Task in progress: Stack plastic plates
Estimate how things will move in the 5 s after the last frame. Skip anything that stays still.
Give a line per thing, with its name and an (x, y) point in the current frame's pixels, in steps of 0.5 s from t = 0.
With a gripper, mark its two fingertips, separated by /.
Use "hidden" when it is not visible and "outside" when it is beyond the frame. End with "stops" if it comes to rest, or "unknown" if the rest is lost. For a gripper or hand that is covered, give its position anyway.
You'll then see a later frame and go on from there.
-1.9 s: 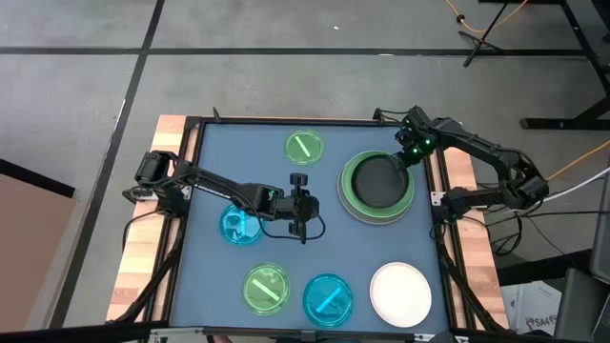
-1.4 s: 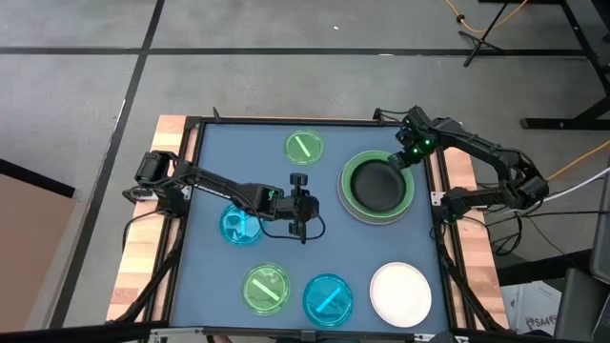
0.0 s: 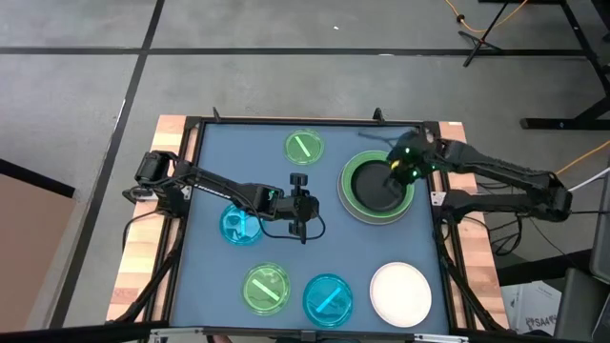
white plate: (400, 294) (400, 294) (400, 294) (400, 294) (400, 294) (400, 294) (400, 294) (400, 294) (400, 294) (400, 294) (387, 278)
robot's right gripper: (383, 185)/(385, 183) (384, 215)/(384, 212) (391, 245)/(390, 241) (397, 261)/(396, 257) (395, 263)/(394, 259) (396, 265)/(395, 261) (395, 265)/(394, 261) (393, 267)/(392, 263) (393, 267)/(392, 264) (393, 265)/(393, 264) (383, 251)/(383, 251)

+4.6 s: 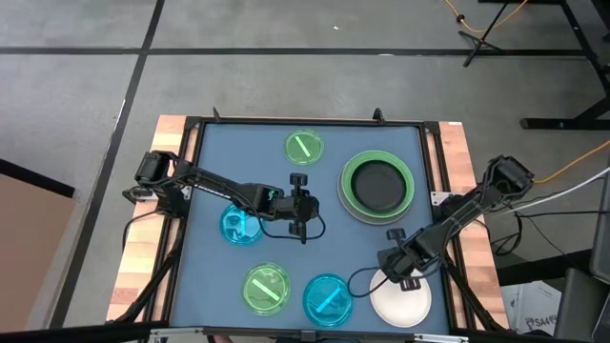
white plate: (400, 294) (383, 274) (376, 228) (377, 191) (382, 177) (383, 178) (383, 180) (382, 182) (380, 185) stops
robot's left gripper: (316, 198)/(316, 203) (316, 198)/(316, 203) (316, 198)/(316, 202) (316, 198)/(316, 203) (316, 198)/(316, 203) (316, 198)/(316, 203) (316, 198)/(316, 202) (316, 198)/(316, 202) (316, 198)/(316, 203) (316, 198)/(316, 202) (315, 181)/(315, 186)
robot's right gripper: (392, 264)/(392, 264) (382, 245)/(382, 245) (380, 202)/(380, 202) (390, 170)/(390, 170) (401, 160)/(401, 160) (399, 164)/(399, 164) stops

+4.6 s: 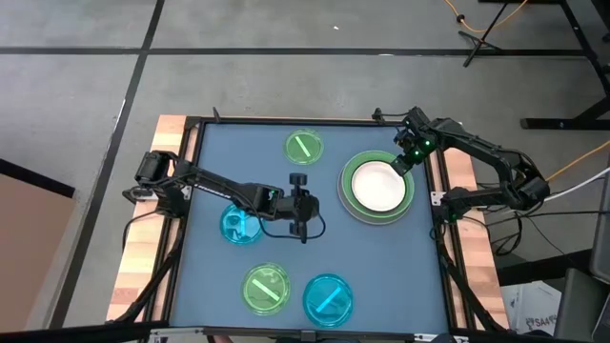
robot's left gripper: (316, 198)/(316, 202) (313, 173)/(314, 177) (298, 133)/(301, 136) (284, 120)/(287, 121) (281, 125)/(284, 126) (278, 135)/(281, 136) (280, 140)/(284, 140) (282, 140)/(286, 141) (283, 147)/(286, 148) (285, 149)/(289, 149) (286, 151)/(289, 151)

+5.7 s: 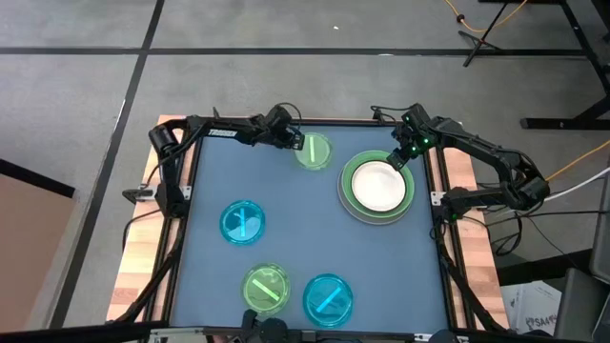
translucent green plate: (313, 151) (325, 144) (334, 152) (336, 158) (337, 160) (341, 162) (342, 162) (342, 163) (341, 163) (343, 163) (356, 165)
robot's left gripper: (296, 144)/(296, 144) (308, 134)/(309, 134) (316, 143)/(316, 143) (317, 149)/(317, 149) (317, 150)/(317, 150) (323, 153)/(323, 153) (323, 154)/(323, 154) (323, 154)/(323, 154) (322, 154)/(322, 154) (322, 154)/(325, 156) (322, 157)/(325, 159)
robot's right gripper: (392, 159)/(395, 157) (392, 153)/(395, 151) (383, 138)/(385, 136) (367, 140)/(370, 137) (363, 144)/(366, 140) (357, 151)/(360, 148) (354, 154)/(356, 151) (354, 153)/(355, 152) (355, 152)/(355, 152) (355, 153)/(355, 153) (369, 155)/(369, 155)

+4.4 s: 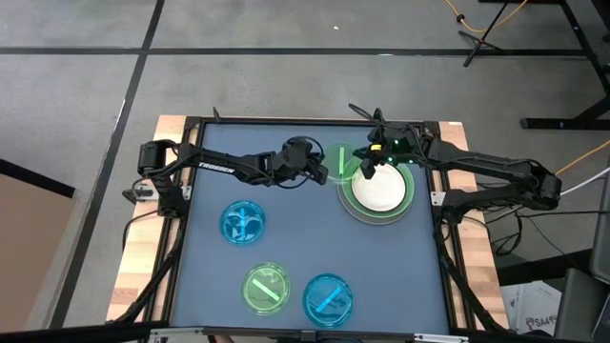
translucent green plate: (341, 163) (352, 163) (375, 175) (377, 179) (379, 183) stops
robot's left gripper: (322, 154)/(325, 156) (322, 157)/(325, 159) (322, 156)/(325, 159) (322, 156)/(325, 159) (322, 156)/(325, 159) (322, 156)/(325, 159) (322, 156)/(325, 159) (322, 156)/(325, 159) (320, 160)/(323, 162) (313, 162)/(316, 165) (279, 166)/(281, 169)
robot's right gripper: (355, 152)/(355, 152) (365, 153)/(365, 153) (387, 163)/(387, 163) (391, 170)/(391, 170) (388, 172)/(388, 172) (388, 172)/(388, 172) (387, 172)/(389, 170) (389, 171)/(391, 168) (398, 162)/(402, 159) stops

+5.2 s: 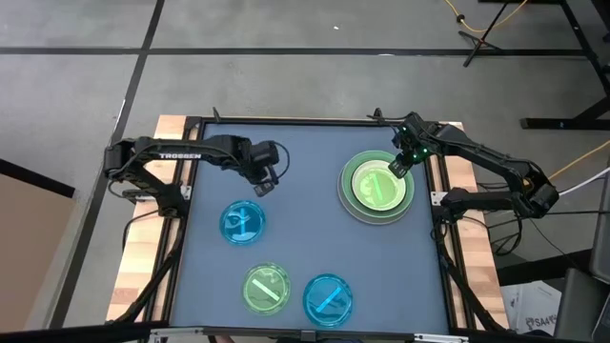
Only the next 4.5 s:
translucent blue plate: (242, 222) (242, 222) (242, 222) (242, 222) (242, 222) (241, 220) (268, 208) (295, 195) (311, 172) (320, 161)
robot's left gripper: (261, 171)/(264, 174) (247, 182)/(248, 185) (234, 201)/(235, 204) (232, 203)/(233, 206) (235, 207)/(236, 211) (236, 209)/(236, 209) (257, 202)/(257, 202) (278, 184)/(278, 184) (292, 163)/(292, 163) (300, 157)/(300, 157)
robot's right gripper: (398, 163)/(402, 159) (394, 167)/(397, 163) (394, 167)/(397, 163) (394, 167)/(397, 163) (394, 167)/(397, 163) (394, 166)/(397, 163) (380, 164)/(382, 162) (356, 165)/(358, 161) (344, 160)/(346, 156) (342, 157)/(345, 153)

